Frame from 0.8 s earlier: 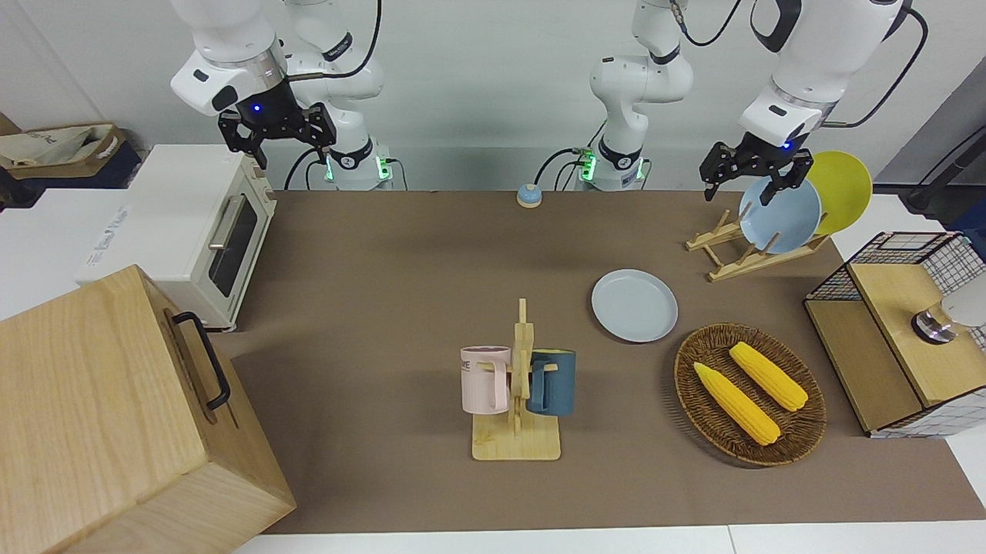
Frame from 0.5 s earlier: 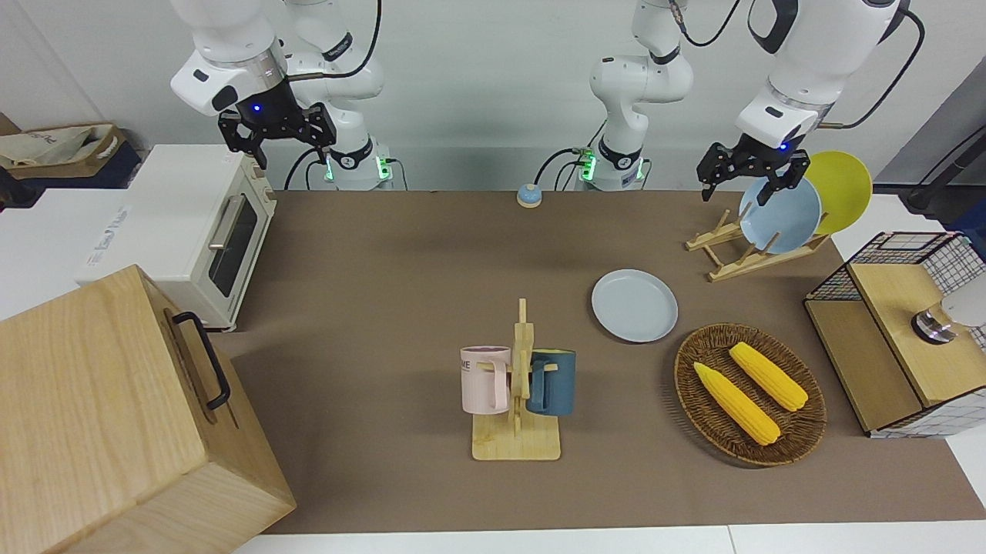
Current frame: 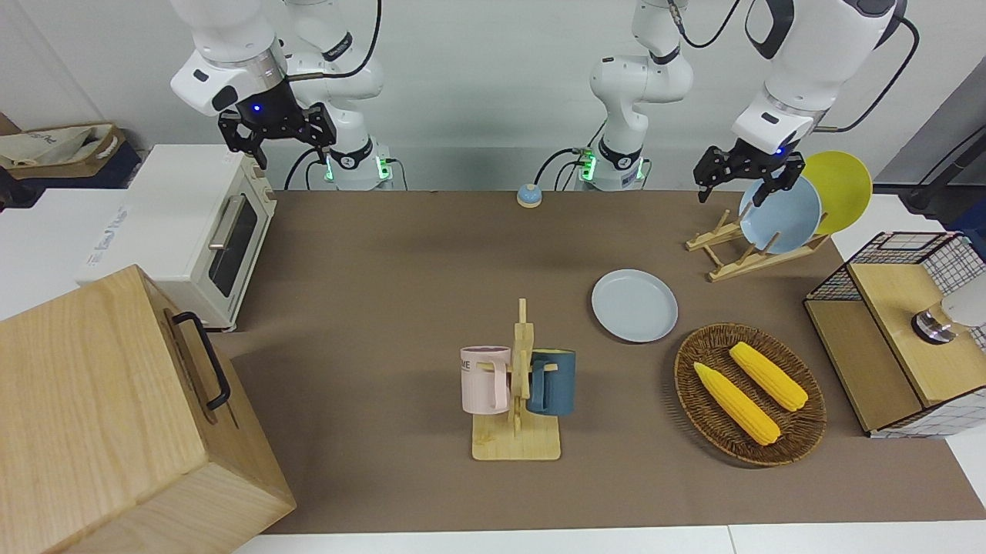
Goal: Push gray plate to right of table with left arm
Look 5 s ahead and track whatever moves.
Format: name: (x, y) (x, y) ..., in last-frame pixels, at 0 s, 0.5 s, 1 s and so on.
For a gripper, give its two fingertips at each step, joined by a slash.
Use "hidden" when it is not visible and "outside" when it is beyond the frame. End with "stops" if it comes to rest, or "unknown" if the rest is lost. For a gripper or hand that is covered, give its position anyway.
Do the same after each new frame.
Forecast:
gray plate: (635, 305) (635, 305) (635, 305) (635, 305) (635, 305) (635, 305) (635, 305) (623, 302) (567, 295) (507, 288) (452, 282)
right gripper: (701, 203)/(756, 206) (691, 215)/(745, 219) (678, 249)/(727, 252) (665, 274)/(712, 277) (656, 294)/(698, 296) (658, 302)/(684, 304) (667, 303)/(673, 303) (657, 302)/(662, 302) (600, 292)/(605, 292) (540, 282)/(545, 282) (484, 274)/(489, 274)

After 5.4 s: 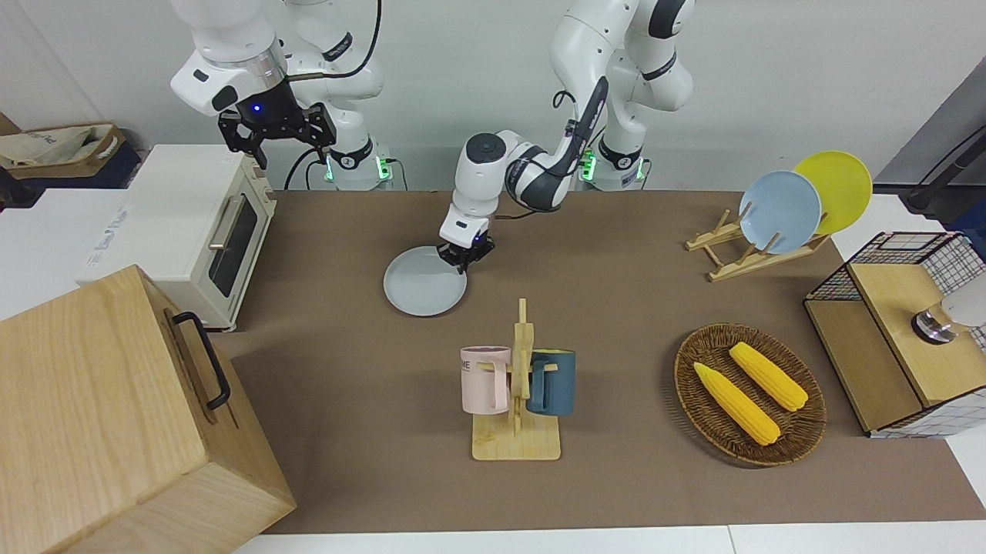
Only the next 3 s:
right gripper: (459, 272)/(464, 272) (442, 271)/(450, 271) (439, 274)/(470, 269) (476, 269)/(518, 264) (547, 262)/(593, 259) (619, 251)/(669, 252) (686, 237)/(738, 242)

